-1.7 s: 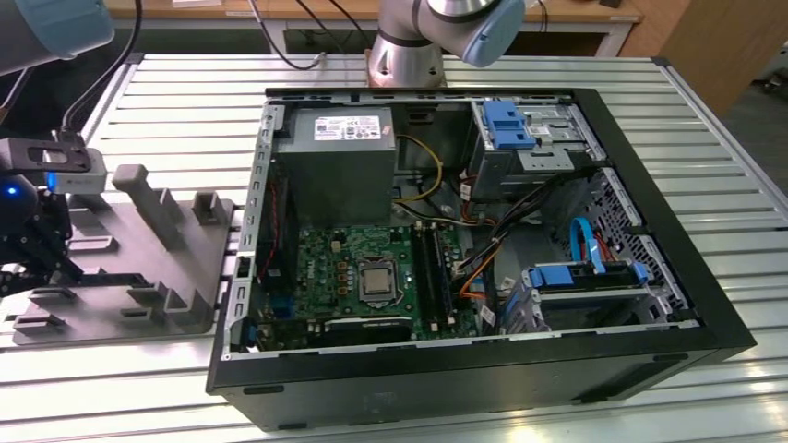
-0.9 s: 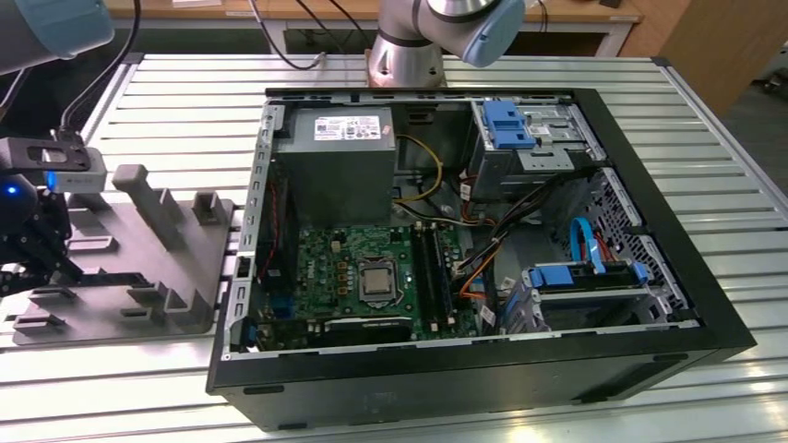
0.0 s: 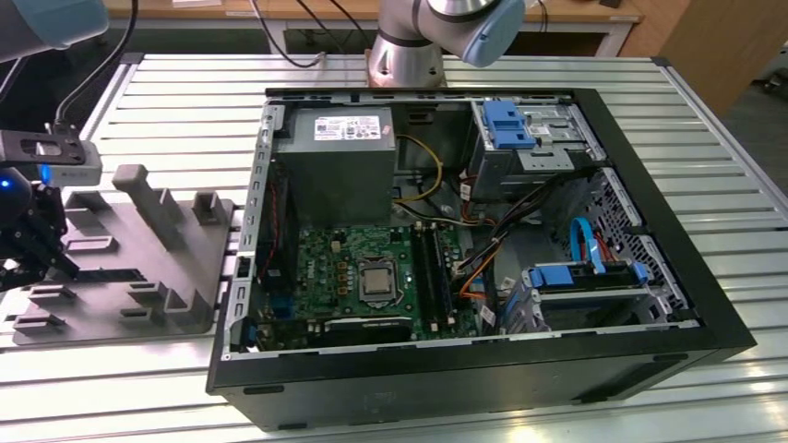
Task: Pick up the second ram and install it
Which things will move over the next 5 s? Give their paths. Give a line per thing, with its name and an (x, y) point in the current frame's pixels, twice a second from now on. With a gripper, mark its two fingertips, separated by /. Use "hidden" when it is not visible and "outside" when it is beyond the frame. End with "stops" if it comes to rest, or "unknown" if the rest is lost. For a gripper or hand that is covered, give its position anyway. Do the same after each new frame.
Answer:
dark blue RAM stick: (85, 277) (85, 277) (83, 275) (80, 273) (74, 267) (68, 260) (62, 254) (57, 247) (52, 241) (47, 235) (43, 229)
gripper: (71, 276)/(70, 278) (71, 276)/(70, 278) (71, 276)/(70, 277) (67, 272)/(66, 274) (60, 267)/(59, 268) (52, 260)/(51, 262) (44, 253)/(43, 255) (37, 247)/(36, 249) (29, 241)/(28, 243) (21, 234)/(20, 236) (13, 227)/(12, 229)

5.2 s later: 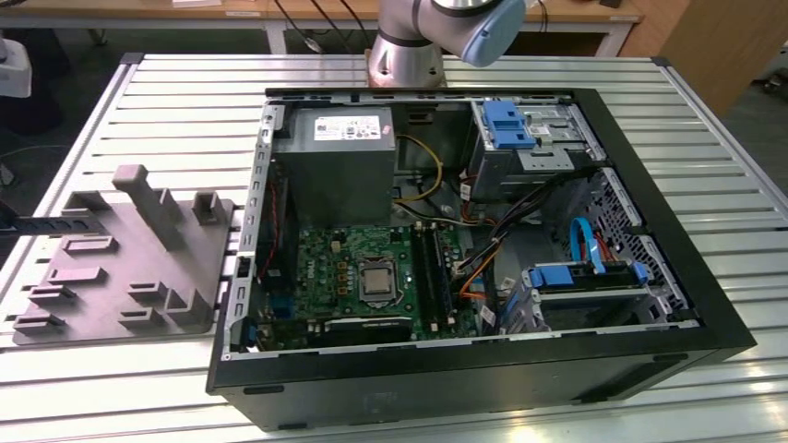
dark blue RAM stick: (41, 226) (37, 219) (33, 213) (31, 206) (28, 199) (24, 190) (22, 181) (19, 173) (17, 164) (14, 156) (12, 149)
gripper: (10, 225)/(9, 227) (1, 218)/(0, 220) outside outside outside outside outside outside outside outside outside

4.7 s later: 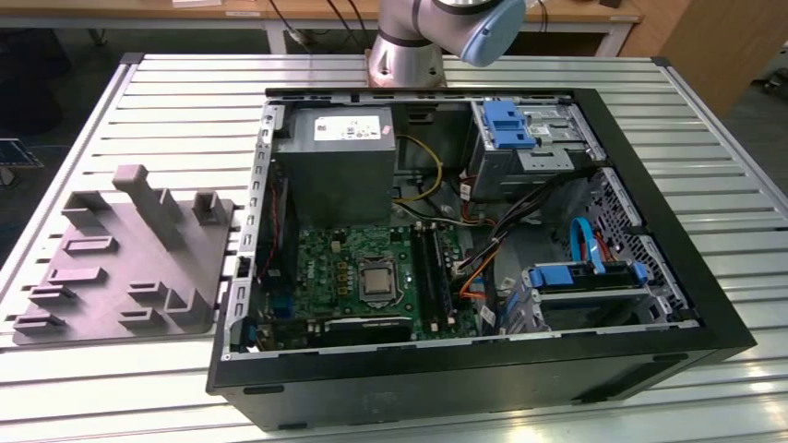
dark blue RAM stick: (14, 153) (11, 147) (9, 142) (7, 137) (5, 133) (5, 133) (7, 130) (10, 128) (13, 126) stops

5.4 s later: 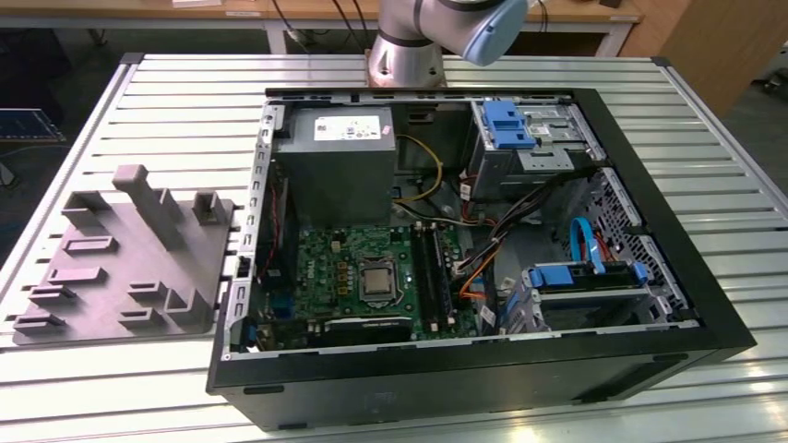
dark blue RAM stick: (21, 126) (23, 126) (25, 125) (28, 124) (32, 124) (36, 124) (42, 124) (48, 124) (55, 124) (61, 123) (71, 123)
gripper: outside outside outside outside outside outside outside (5, 120)/(3, 122) (20, 120)/(18, 122) (37, 120)/(35, 122) (55, 120)/(54, 122)

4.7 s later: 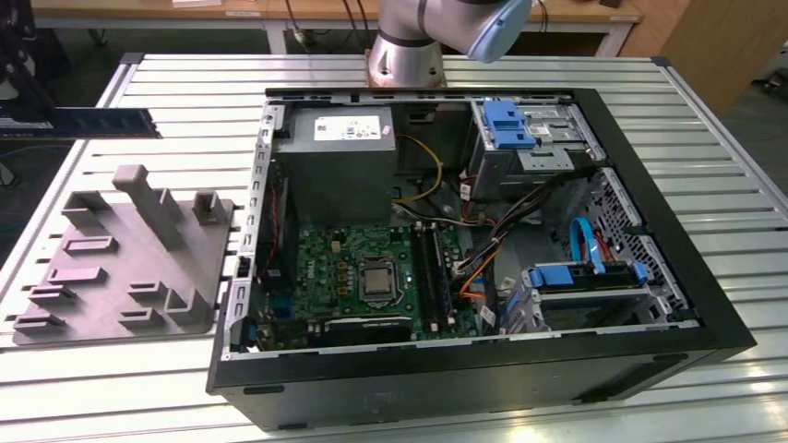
dark blue RAM stick: (64, 123) (76, 123) (91, 122) (105, 122) (117, 122) (128, 122) (134, 122) (140, 122) (145, 122) (153, 122) (162, 122)
gripper: (44, 120)/(43, 122) (64, 119)/(62, 121) (81, 119)/(80, 121) (96, 119)/(95, 121) (110, 119)/(109, 121) (121, 119)/(120, 121) (131, 119)/(130, 121) (135, 120)/(134, 122) (138, 120)/(137, 122) (143, 120)/(143, 122) (151, 121)/(150, 123)

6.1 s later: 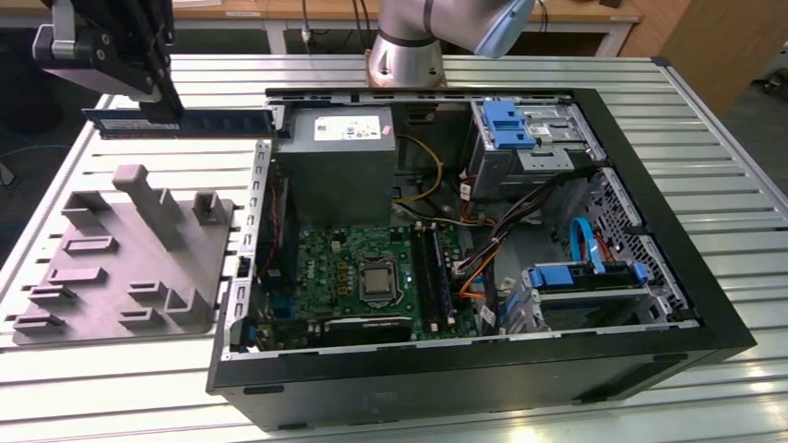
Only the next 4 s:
dark blue RAM stick: (181, 123) (204, 124) (226, 125) (242, 126) (252, 126) (257, 126) (262, 126) (267, 126) (276, 126)
gripper: (172, 121)/(172, 123) (185, 121)/(185, 123) (220, 123)/(220, 125) (234, 123)/(233, 125) (242, 123)/(242, 125) (246, 123)/(245, 125) (253, 123)/(252, 125) (257, 123)/(257, 125) (269, 124)/(269, 126)

